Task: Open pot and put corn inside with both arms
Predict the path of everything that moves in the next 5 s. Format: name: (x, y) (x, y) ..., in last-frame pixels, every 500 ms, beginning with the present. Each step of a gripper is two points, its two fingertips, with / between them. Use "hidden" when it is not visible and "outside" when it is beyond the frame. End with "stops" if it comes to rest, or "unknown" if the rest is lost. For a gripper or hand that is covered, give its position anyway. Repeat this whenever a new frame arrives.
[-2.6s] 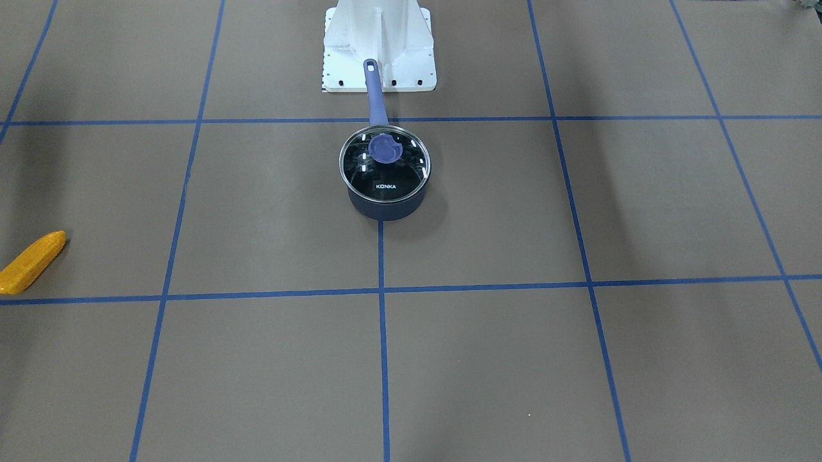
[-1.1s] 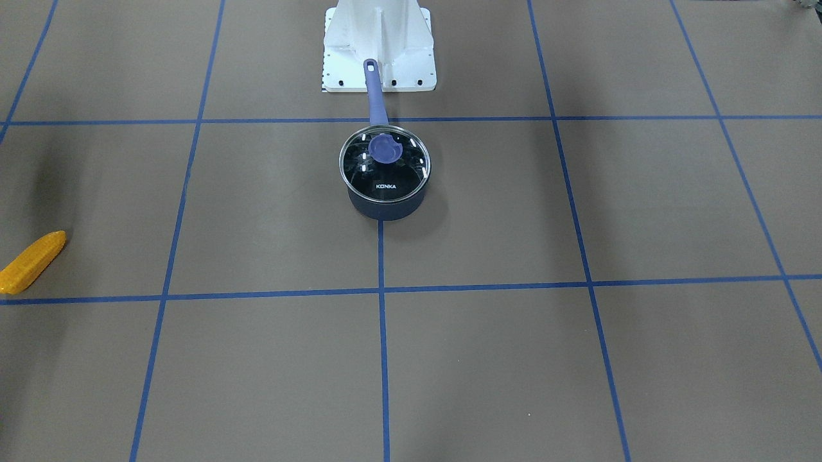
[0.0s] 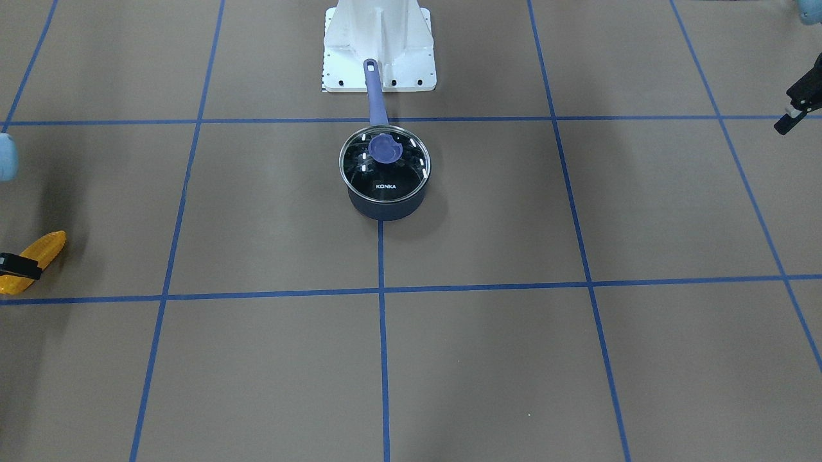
yellow corn cob: (32, 262) (32, 262) (26, 261) (21, 262) (27, 272) (32, 280) (39, 279) stops
robot's left gripper: outside/(779, 133) (819, 151)/(770, 136) (806, 156)/(758, 141) (789, 161)/(741, 146) (739, 168)/(692, 155) (630, 158)/(583, 149) (516, 124)/(465, 121) (456, 127)/(408, 126) (424, 139)/(377, 139) (413, 152)/(366, 153) (410, 155)/(366, 155)
robot's right gripper: (51, 273)/(4, 270) (53, 270)/(6, 266) (48, 271)/(10, 268) (47, 273)/(22, 271) (55, 283)/(35, 282) (55, 293)/(34, 291) (63, 291)/(41, 289) stops

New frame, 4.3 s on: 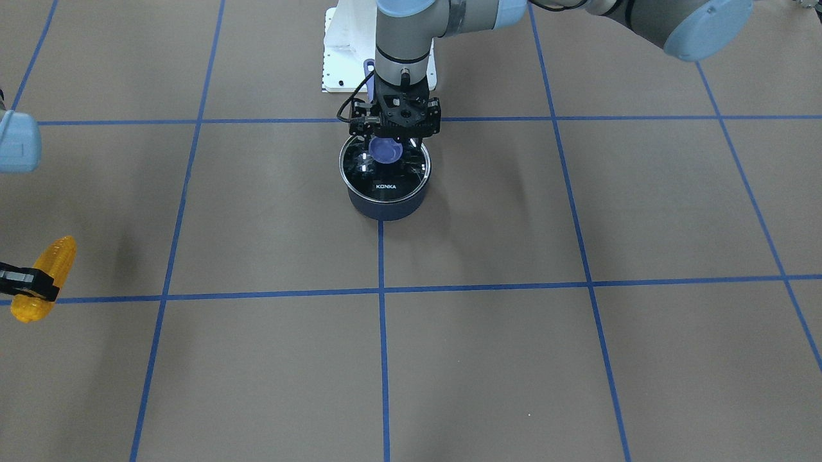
yellow corn cob: (42, 278) (42, 278) (44, 280) (48, 283) (101, 269) (187, 245) (274, 222) (338, 196) (367, 172) (379, 164) (395, 175)
glass lid with blue knob: (384, 162) (384, 162) (385, 160) (386, 158) (434, 163) (514, 175) (593, 187) (650, 198) (672, 205) stops
robot's left gripper: (417, 146)/(370, 146) (411, 155)/(366, 155) (408, 157)/(369, 157) (405, 156)/(373, 156) (427, 141)/(393, 138) (510, 157)/(476, 152) (610, 182)/(577, 175) (678, 199)/(645, 190) (694, 203)/(661, 194) stops
robot's right gripper: (67, 292)/(44, 290) (67, 293)/(44, 290) (67, 293)/(44, 291) (68, 294)/(45, 292) (99, 300)/(77, 296) (189, 279)/(168, 274) (288, 247)/(267, 242) (354, 203)/(334, 200) (383, 182)/(364, 180) (391, 171)/(371, 169) (393, 170)/(347, 168)

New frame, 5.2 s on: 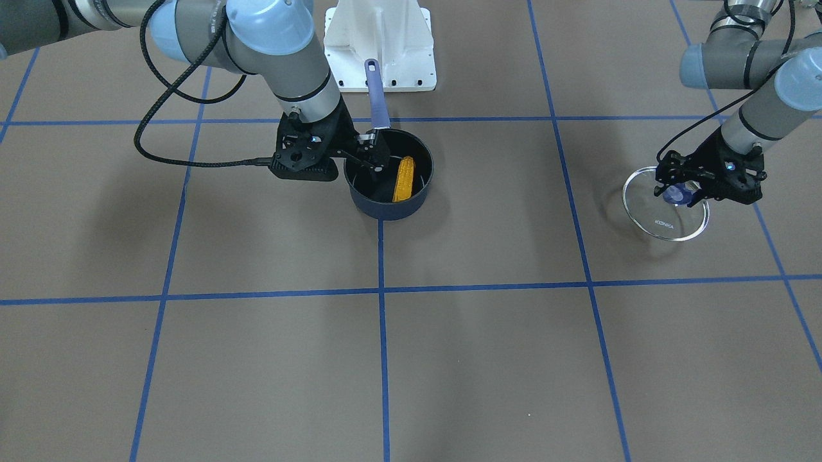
robot's left gripper: (687, 204)/(658, 194) (687, 203)/(658, 193) (688, 205)/(659, 196) (688, 206)/(659, 196) (694, 205)/(653, 191) (739, 203)/(697, 187) outside/(787, 170) outside outside stops
robot's right gripper: (380, 177)/(331, 175) (368, 184)/(319, 182) (367, 185)/(318, 183) (367, 185)/(317, 183) (352, 192)/(301, 190) (254, 221)/(201, 223) (152, 237)/(97, 243) (93, 231)/(37, 239) outside outside outside

